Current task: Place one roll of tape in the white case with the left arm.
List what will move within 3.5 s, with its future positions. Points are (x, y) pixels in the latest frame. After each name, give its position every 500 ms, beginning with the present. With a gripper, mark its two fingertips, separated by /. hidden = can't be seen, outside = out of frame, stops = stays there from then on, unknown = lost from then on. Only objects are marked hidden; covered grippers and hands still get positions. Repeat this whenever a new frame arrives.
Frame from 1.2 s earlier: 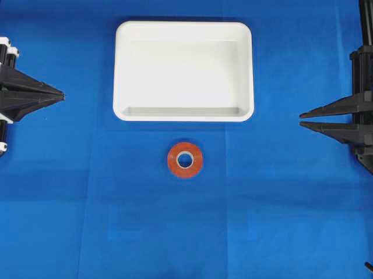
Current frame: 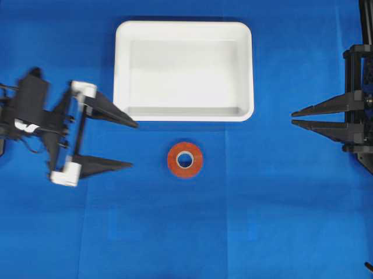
orange tape roll: (185, 160) (185, 160) (185, 160) (185, 160) (185, 156) (181, 125) (175, 84) (174, 83)
robot's left gripper: (135, 122)/(126, 168) (171, 145)/(168, 185) (183, 159)/(180, 196) (186, 159)/(185, 194) (183, 169)/(183, 182) (184, 121)/(184, 135) (179, 86)/(180, 98) (180, 76)/(183, 106)
robot's right gripper: (297, 103)/(297, 103) (293, 105)/(293, 105) (291, 107)/(291, 106) (288, 108)/(288, 108) (288, 108)/(288, 108) (286, 109)/(286, 109) (282, 111)/(282, 110) (282, 111)/(282, 111)

